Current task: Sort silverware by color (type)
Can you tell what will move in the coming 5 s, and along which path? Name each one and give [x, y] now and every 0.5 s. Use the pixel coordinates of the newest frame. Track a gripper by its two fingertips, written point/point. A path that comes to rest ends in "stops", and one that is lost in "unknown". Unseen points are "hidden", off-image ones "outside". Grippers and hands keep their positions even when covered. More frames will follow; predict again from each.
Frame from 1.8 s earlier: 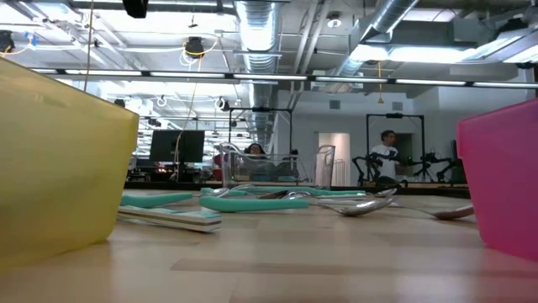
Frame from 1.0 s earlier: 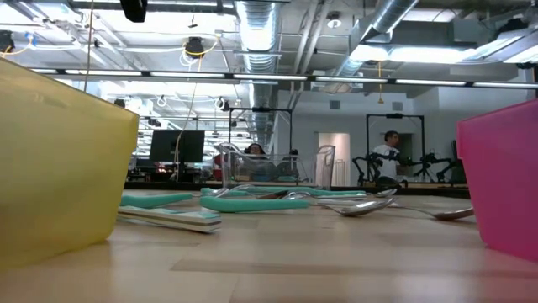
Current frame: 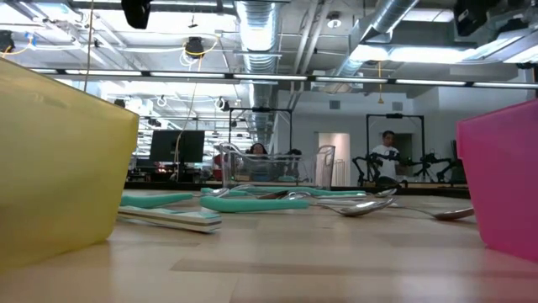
all-metal spoon: [405, 208] [405, 208] [405, 208] [405, 208] [405, 208] [405, 208] [405, 208] [404, 207] [401, 192] [361, 120] hidden
robot's left gripper: outside outside outside [199, 5]/outside [202, 18]/outside [204, 30]/outside stops
robot's right gripper: outside outside/[438, 16] [435, 48]/[422, 69] [408, 82]/[403, 96] [378, 106]/[377, 114] [345, 158]/[350, 161] [354, 205]/[359, 199] [357, 213]/[361, 210] [356, 203]/[357, 202] [319, 117]/[320, 118] [293, 16]/[293, 19]

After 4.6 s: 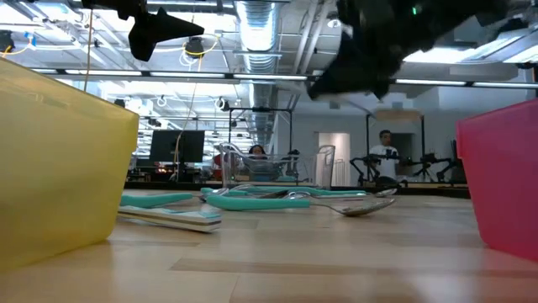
robot's left gripper: [203, 30]/[207, 1] [203, 30]/[207, 1] [204, 29]/outside [204, 29]/outside [204, 30]/outside [204, 30]/outside [203, 31]/[208, 2] [203, 31]/[208, 2] [204, 29]/outside outside [182, 16]/outside
robot's right gripper: [310, 96]/[311, 97] outside outside outside outside outside outside outside outside outside [356, 27]/[350, 36]

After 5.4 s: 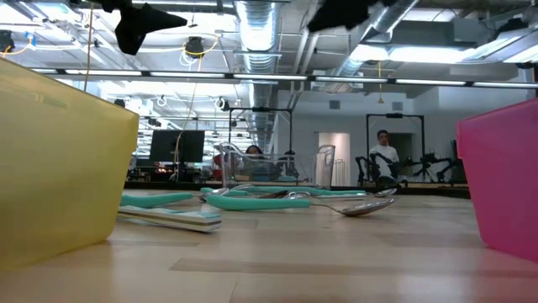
teal-handled spoon: [297, 204] [297, 204] [297, 204] [297, 204] [297, 204] [297, 204] [297, 204] [297, 194] [295, 148] [296, 104] [291, 124]
robot's left gripper: [187, 22]/outside [186, 26]/outside [189, 17]/outside [200, 32]/[201, 8] [206, 10]/outside [206, 15]/outside [206, 19]/outside [205, 22]/outside [205, 22]/outside [205, 22]/outside [204, 28]/[203, 1]
robot's right gripper: [319, 21]/[310, 32] outside outside outside/[383, 6] [329, 55]/[326, 64] [278, 120]/[280, 124] [272, 199]/[276, 195] [287, 217]/[289, 215] [275, 141]/[277, 142] [281, 99]/[283, 100] [277, 103]/[277, 103]

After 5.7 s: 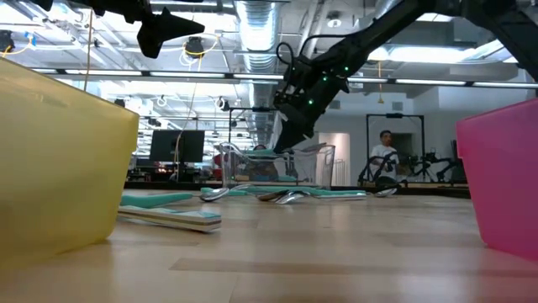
teal-handled spoon: [282, 152] [278, 171] [276, 183] stops
robot's left gripper: [204, 28]/[203, 2] [204, 28]/[203, 2] [203, 30]/[203, 3] [202, 26]/outside [178, 19]/outside [184, 4]/outside outside outside outside outside outside
robot's right gripper: [276, 149]/[277, 150] [278, 149]/[280, 150] [287, 75]/[289, 79] outside outside outside outside outside outside outside outside

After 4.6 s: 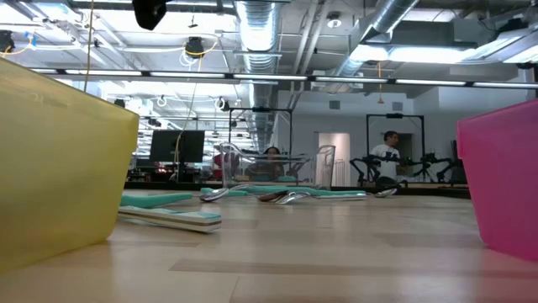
teal-handled spoon: [166, 199] [166, 199] [166, 199] [166, 199] [166, 199] [166, 199] [166, 199] [167, 199] [169, 199] [180, 193] [210, 168]
robot's left gripper: outside outside [200, 41]/[208, 17] [209, 88]/[223, 75] [204, 135]/[222, 131] [188, 155]/[205, 156] [188, 157]/[205, 159] [178, 195]/[195, 203] [180, 206]/[183, 207] [192, 201]/[194, 202] [220, 177]/[222, 178]

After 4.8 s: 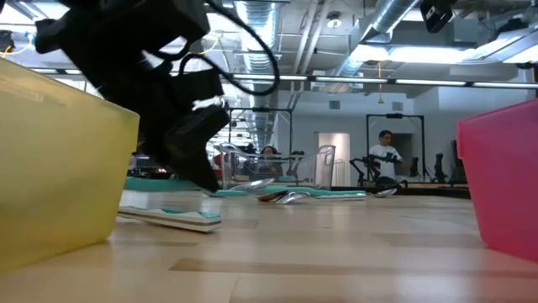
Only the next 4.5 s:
teal-handled spoon: [193, 184] [234, 143] [262, 107] [270, 99] [260, 106] [259, 95] [258, 96] [260, 106] [265, 120] [268, 120]
robot's left gripper: [210, 187]/[212, 188] [251, 147]/[253, 147] [272, 98]/[274, 98] [276, 100]/[277, 100] [265, 107]/[266, 107] [262, 96]/[264, 95] [261, 98]/[263, 97] [260, 108]/[261, 108] [271, 124]/[272, 123] [274, 122]/[275, 122]

